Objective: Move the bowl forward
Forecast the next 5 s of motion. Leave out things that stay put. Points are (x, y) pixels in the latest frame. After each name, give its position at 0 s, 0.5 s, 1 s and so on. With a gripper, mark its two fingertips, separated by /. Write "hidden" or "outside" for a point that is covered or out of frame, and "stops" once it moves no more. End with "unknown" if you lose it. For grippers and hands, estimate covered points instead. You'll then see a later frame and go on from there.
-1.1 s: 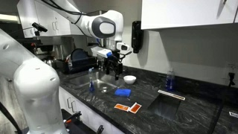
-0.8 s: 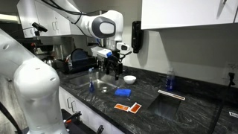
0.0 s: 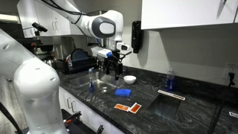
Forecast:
white bowl: (130, 79) (130, 79) (130, 79) (130, 79) (130, 79) (130, 79) (130, 79) (130, 79) (132, 79) (135, 82) (137, 86)
gripper: (117, 79)/(108, 75) (114, 77)/(108, 72) (114, 71)/(111, 68) (125, 77)/(124, 73) (127, 80)/(127, 75) (126, 79)/(125, 74) (127, 82)/(126, 78) (131, 83)/(131, 81) (133, 81)/(132, 81) (137, 84)/(137, 83) (136, 89)/(136, 89)

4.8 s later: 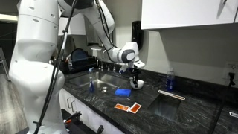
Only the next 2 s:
white bowl: (137, 84) (137, 88) (136, 92) stops
gripper: (137, 87)/(137, 86) (134, 92)/(135, 92) (131, 100)/(133, 96) (130, 100)/(133, 93) (128, 93)/(132, 87)

